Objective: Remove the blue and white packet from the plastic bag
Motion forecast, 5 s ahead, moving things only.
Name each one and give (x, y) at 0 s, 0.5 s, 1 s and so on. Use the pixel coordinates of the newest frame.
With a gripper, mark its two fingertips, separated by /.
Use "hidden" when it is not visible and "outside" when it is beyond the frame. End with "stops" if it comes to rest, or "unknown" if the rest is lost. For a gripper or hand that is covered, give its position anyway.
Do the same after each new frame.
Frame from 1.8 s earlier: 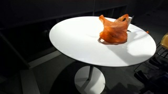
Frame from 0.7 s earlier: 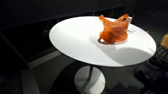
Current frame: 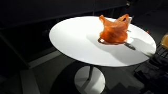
orange plastic bag: (114, 30) (114, 30) (114, 30) (114, 30) (114, 30) (114, 30) (115, 30) (116, 30) stops
black robot gripper: (127, 7)/(132, 6) (124, 14)/(129, 12) (122, 20)/(127, 17) (121, 18)/(126, 16) (119, 17)/(124, 16) (119, 21)/(123, 19) (122, 24)/(125, 22) (126, 25)/(129, 22) (127, 25)/(130, 22) (128, 25)/(131, 22) (124, 25)/(127, 23)

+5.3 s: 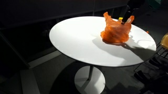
blue and white packet: hidden hidden hidden hidden hidden hidden hidden (121, 13) (131, 5) (134, 9) (136, 17)
black robot gripper: (122, 25)/(125, 23) (122, 25)/(125, 23) (123, 26)/(125, 24) (124, 27)/(125, 25) (124, 28)/(125, 26) (122, 27)/(123, 25) (122, 21)/(122, 19) (126, 11)/(125, 10) (136, 2)/(135, 2) (139, 6)/(138, 6) (141, 15)/(139, 14)

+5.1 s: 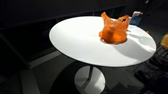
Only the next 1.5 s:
blue and white packet: (136, 19) (135, 24) (133, 28) (135, 29)
black robot gripper: (141, 16)/(139, 15) (140, 22)/(138, 20) (138, 26)/(136, 25) (136, 23)/(140, 20)

